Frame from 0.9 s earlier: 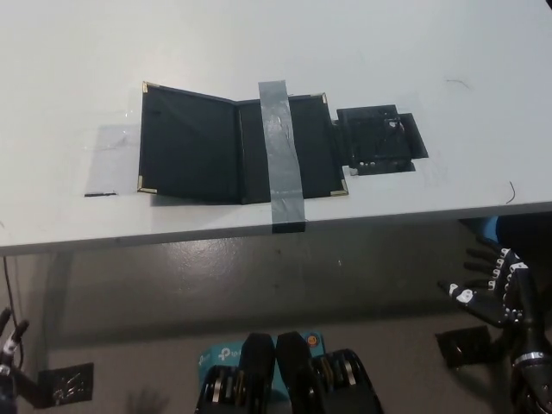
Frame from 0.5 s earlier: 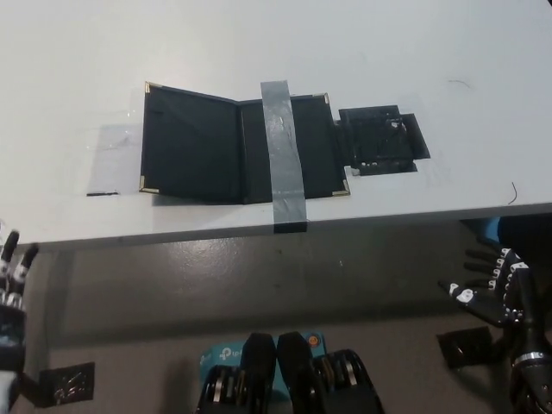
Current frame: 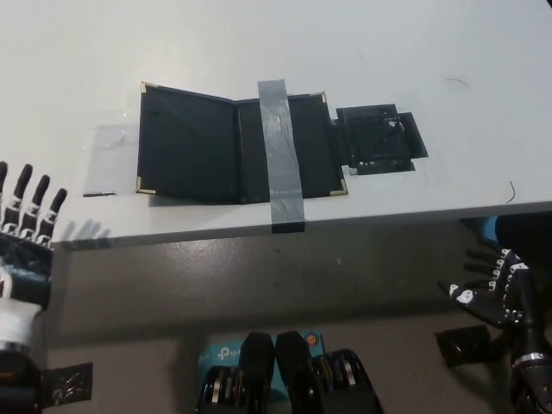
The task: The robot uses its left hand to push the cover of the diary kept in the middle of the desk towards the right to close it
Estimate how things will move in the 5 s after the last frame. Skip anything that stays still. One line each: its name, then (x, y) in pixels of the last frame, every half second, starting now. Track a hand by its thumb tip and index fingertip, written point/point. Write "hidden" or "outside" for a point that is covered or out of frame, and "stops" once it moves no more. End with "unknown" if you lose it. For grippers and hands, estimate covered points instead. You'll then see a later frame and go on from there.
black diary: (241, 146) (241, 146) (241, 146) (251, 145) (256, 140) (278, 134) (293, 130) (307, 143) (311, 145) (299, 142) (292, 146)
left robot hand: (0, 207)/(3, 164) (0, 183)/(50, 160) (59, 138)/(110, 149) (88, 137)/(131, 148) (148, 145)/(177, 164) (188, 137)/(220, 151) (254, 137)/(251, 140) (326, 183)/(287, 152) (320, 229)/(306, 175) (330, 228)/(294, 171) (299, 211)/(263, 188)
right robot hand: (438, 283)/(476, 239) (437, 285)/(475, 241) (436, 284)/(473, 241) (433, 281)/(465, 238) (431, 275)/(462, 232) (430, 276)/(459, 234) (427, 284)/(455, 242) (420, 287)/(448, 245) (405, 292)/(430, 247) stops

